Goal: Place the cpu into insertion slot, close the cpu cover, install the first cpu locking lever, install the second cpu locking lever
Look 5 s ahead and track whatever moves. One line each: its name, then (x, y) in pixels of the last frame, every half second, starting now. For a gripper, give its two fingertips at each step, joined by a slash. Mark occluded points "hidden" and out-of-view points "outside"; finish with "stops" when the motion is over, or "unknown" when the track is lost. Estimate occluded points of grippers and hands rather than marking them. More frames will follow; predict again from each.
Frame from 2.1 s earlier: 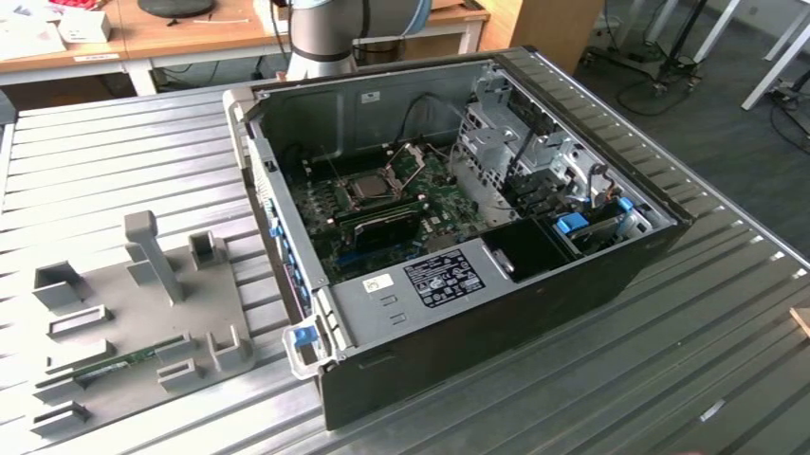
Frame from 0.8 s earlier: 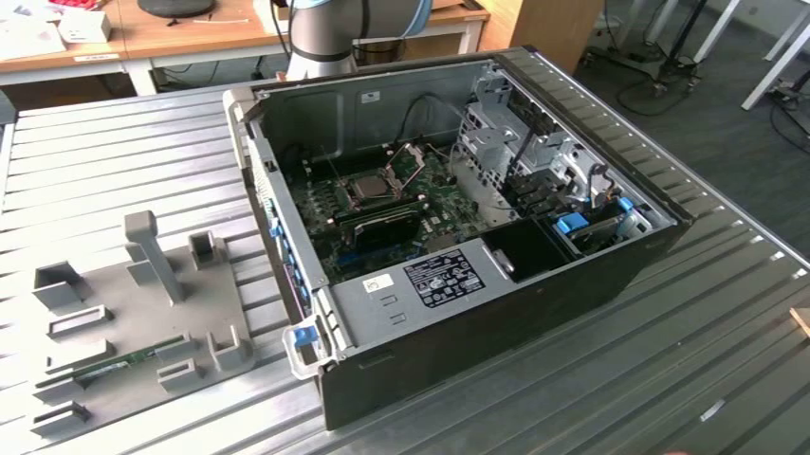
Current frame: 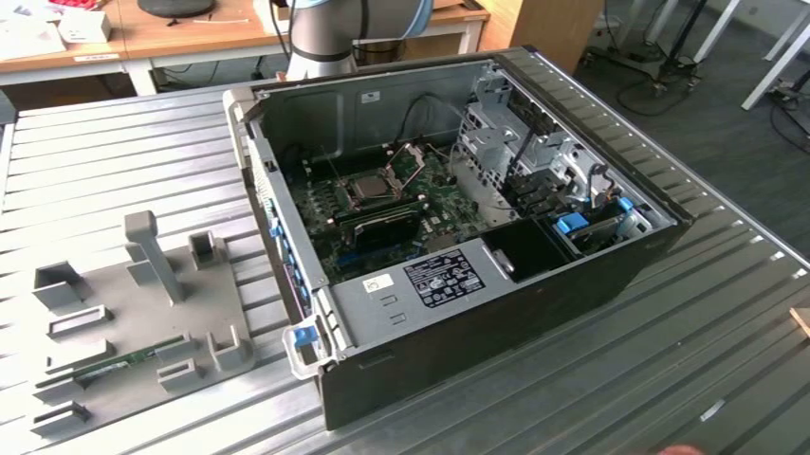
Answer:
gripper: outside outside outside outside outside outside outside (470, 4)/(470, 4) (468, 12)/(468, 11) (464, 19)/(464, 19) (460, 27)/(460, 26)

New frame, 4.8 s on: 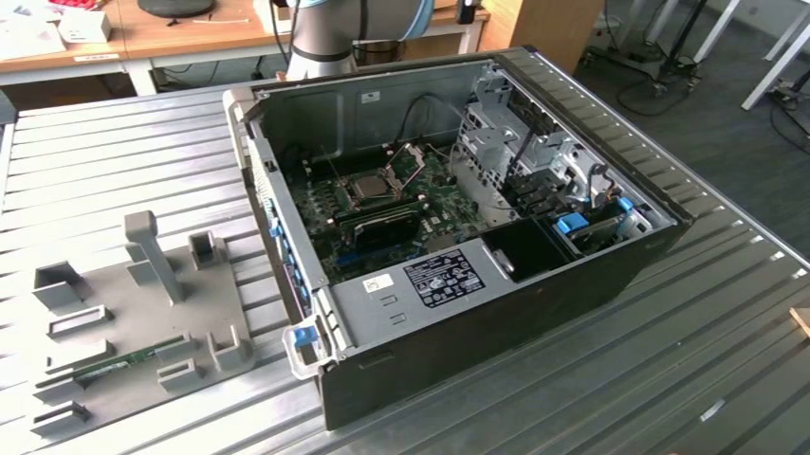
gripper: (462, 24)/(461, 23) (458, 31)/(458, 31) (457, 36)/(457, 35) (456, 42)/(456, 42) (456, 42)/(455, 42) (455, 46)/(455, 46) (453, 53)/(453, 53) (452, 59)/(452, 59) (450, 66)/(450, 65) (449, 72)/(449, 71) (447, 78)/(447, 77)

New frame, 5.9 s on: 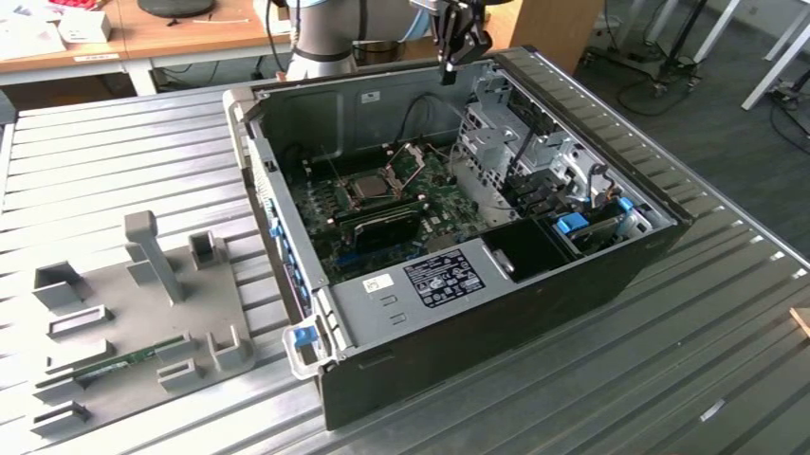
gripper: (446, 83)/(446, 83) (445, 86)/(445, 85) (444, 91)/(444, 91) (443, 96)/(443, 96) (443, 97)/(442, 97) (442, 102)/(442, 102) (441, 107)/(441, 107) stops

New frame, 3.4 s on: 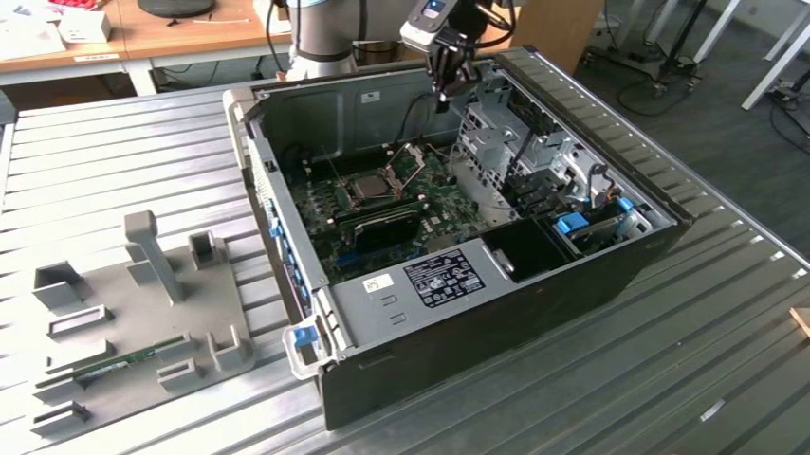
gripper: (441, 110)/(440, 110) (440, 111)/(440, 111) (440, 111)/(440, 111) (440, 112)/(440, 112) (440, 113)/(439, 112) (439, 116)/(439, 116) (438, 121)/(438, 121) (438, 122)/(438, 121) (437, 124)/(437, 124) (437, 128)/(437, 127) (437, 132)/(437, 132)

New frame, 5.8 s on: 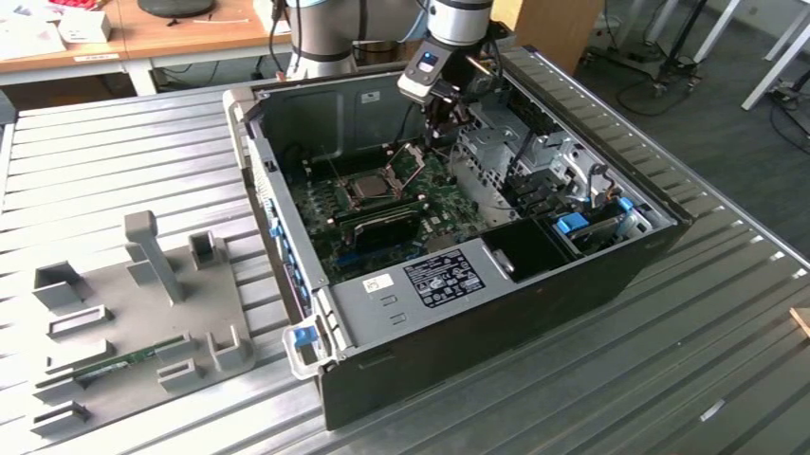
metal CPU socket cover: (405, 164) (405, 164) (405, 164) (405, 164) (405, 164) (405, 164) (403, 164) (398, 164) (394, 164) (385, 166) (368, 187)
gripper: (435, 143)/(434, 143) (435, 144)/(435, 143) (435, 144)/(435, 143) (434, 144)/(434, 144) (433, 146)/(433, 146) (431, 147)/(431, 146) (427, 149)/(426, 148) (419, 151)/(419, 150) (408, 154)/(408, 154) stops

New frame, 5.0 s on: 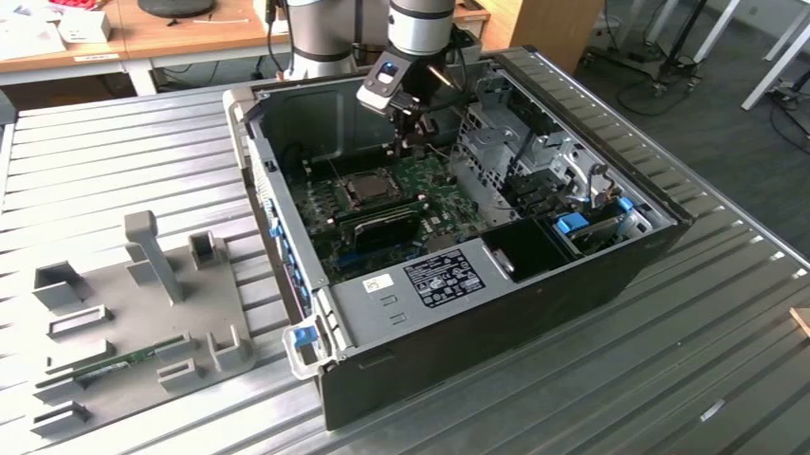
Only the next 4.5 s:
gripper: (406, 154)/(406, 154) (406, 154)/(406, 154) (405, 156)/(404, 155) (404, 156)/(404, 156) (399, 158)/(399, 158) (389, 161)/(389, 161) (386, 162)/(386, 162) (383, 163)/(383, 163) (376, 166)/(376, 166) (375, 167)/(375, 167)

